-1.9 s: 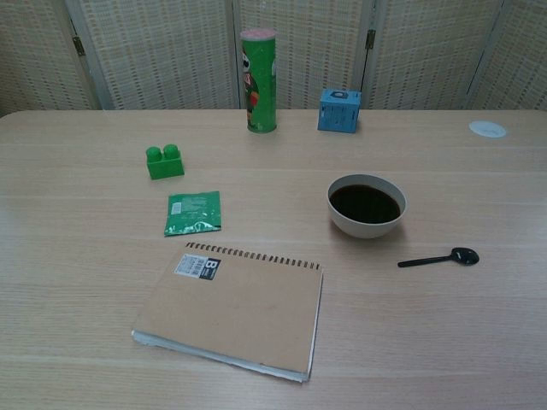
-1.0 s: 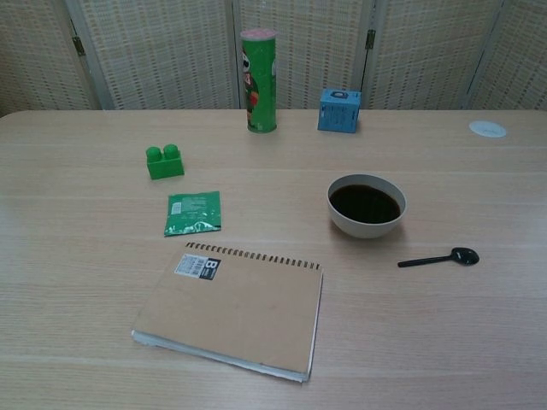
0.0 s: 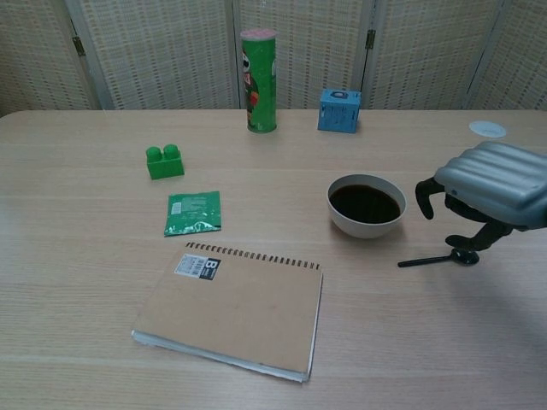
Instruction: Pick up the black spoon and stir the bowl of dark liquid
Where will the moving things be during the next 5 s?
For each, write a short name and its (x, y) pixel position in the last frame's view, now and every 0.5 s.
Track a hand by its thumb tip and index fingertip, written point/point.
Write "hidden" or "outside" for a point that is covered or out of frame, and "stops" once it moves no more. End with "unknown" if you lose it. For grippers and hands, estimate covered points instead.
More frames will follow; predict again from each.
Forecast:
black plastic spoon: (444, 258) (444, 258) (444, 258) (442, 257) (445, 256) (448, 254) (447, 250) (446, 234) (449, 191) (392, 176) (349, 179)
robot hand: (447, 240)/(429, 217) (433, 261)/(417, 240) (421, 268)/(410, 252) (418, 267)/(411, 255) (423, 266)/(417, 258) (426, 265)/(423, 259) (425, 262)/(424, 257) (426, 246)/(426, 241) (426, 197)/(424, 192) (369, 173)/(367, 168) (329, 169)/(326, 164)

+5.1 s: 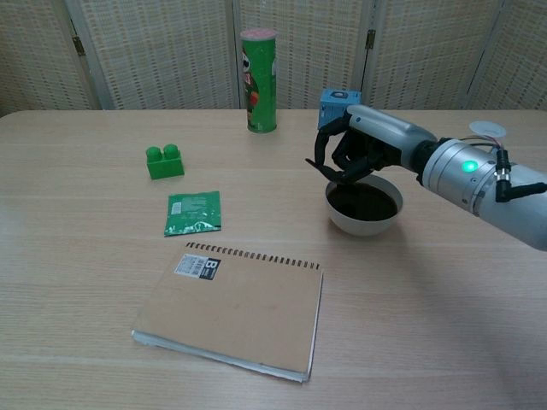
black plastic spoon: (342, 180) (337, 188) (349, 199) (353, 201) (339, 201) (359, 206) (362, 194) (346, 197) (362, 195) (348, 192) (346, 200)
robot hand: (322, 169)/(320, 164) (317, 176)/(314, 171) (329, 186)/(325, 181) (333, 187)/(330, 183) (320, 189)/(317, 183) (340, 194)/(337, 189) (344, 180)/(342, 176) (329, 185)/(326, 180) (345, 181)/(343, 176) (332, 177)/(329, 173) (330, 186)/(327, 181)

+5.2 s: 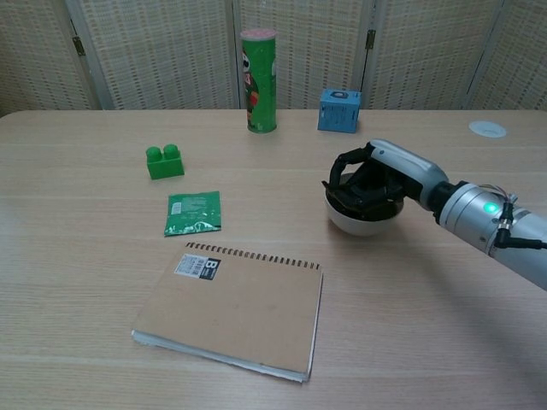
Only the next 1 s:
robot hand: (335, 192)/(332, 187) (344, 202)/(331, 170) (385, 166)/(368, 128)

